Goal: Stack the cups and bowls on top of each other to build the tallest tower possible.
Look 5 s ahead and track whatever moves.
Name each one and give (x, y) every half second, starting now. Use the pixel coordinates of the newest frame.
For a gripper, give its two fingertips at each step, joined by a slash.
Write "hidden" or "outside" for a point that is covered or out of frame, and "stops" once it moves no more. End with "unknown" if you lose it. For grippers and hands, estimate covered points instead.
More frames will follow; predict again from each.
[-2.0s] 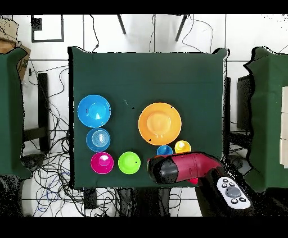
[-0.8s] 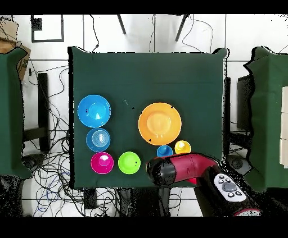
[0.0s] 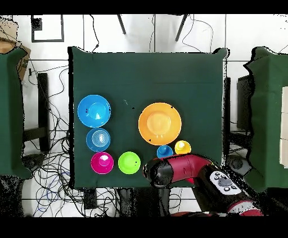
gripper: (150, 170)/(159, 169) (154, 166)/(162, 165) (158, 162)/(167, 161) (154, 162)/(162, 161) (153, 164)/(161, 163) (153, 165)/(161, 164) (153, 164)/(162, 163) (155, 162)/(163, 161) stops

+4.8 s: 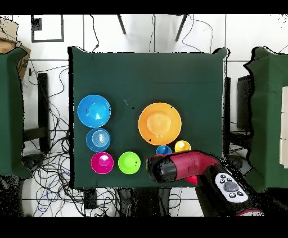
gripper: (155, 160)/(163, 159) (155, 159)/(164, 158) (154, 158)/(162, 157) (153, 158)/(161, 157) (152, 156)/(160, 155) (151, 155)/(159, 154) (151, 155)/(159, 153) (151, 155)/(159, 153) (154, 154)/(156, 154) (157, 152)/(157, 152) (157, 152)/(157, 152)

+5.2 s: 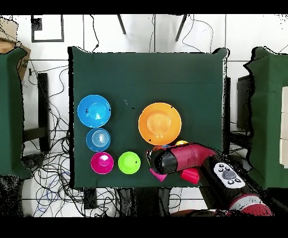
small blue cup: (165, 152) (168, 150) (170, 146) (172, 144) (174, 144) (174, 145) (173, 145) (171, 142) (170, 139) (167, 135) (164, 133)
large orange bowl: (160, 124) (160, 122) (159, 118) stops
gripper: (158, 152)/(158, 152) (162, 149)/(162, 149) (163, 146)/(163, 146) (165, 144)/(165, 144) (166, 144)/(166, 144) (167, 146)/(167, 146) (165, 145)/(165, 145) (164, 143)/(164, 143) (162, 139)/(162, 139) (160, 135)/(160, 135) (157, 133)/(157, 133)

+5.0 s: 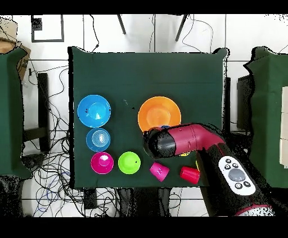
small blue cup: (164, 133) (161, 132) (159, 130) (157, 128) (154, 124) (154, 120) (154, 120) hidden hidden hidden hidden
gripper: (157, 133)/(157, 133) (155, 132)/(155, 132) (154, 130)/(154, 130) (153, 127)/(153, 127) (151, 122)/(151, 122) (152, 119)/(152, 119) (152, 119)/(152, 119) (154, 119)/(154, 119) stops

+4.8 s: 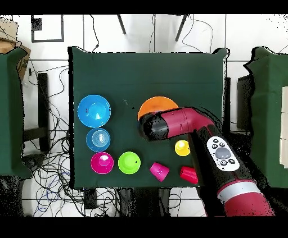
gripper: (154, 118)/(154, 118) (155, 119)/(155, 119) (156, 119)/(156, 119) (154, 125)/(154, 125) (152, 127)/(152, 127) (153, 126)/(153, 126) (155, 127)/(155, 127) stops

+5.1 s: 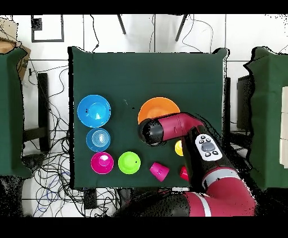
gripper: (156, 129)/(156, 129) (157, 127)/(157, 127) (157, 125)/(157, 125) (156, 123)/(156, 123) (156, 122)/(156, 122) (155, 122)/(156, 122) (151, 123)/(159, 122) (151, 123)/(160, 121) (153, 120)/(162, 119) (157, 117)/(166, 116) (156, 118)/(165, 117)

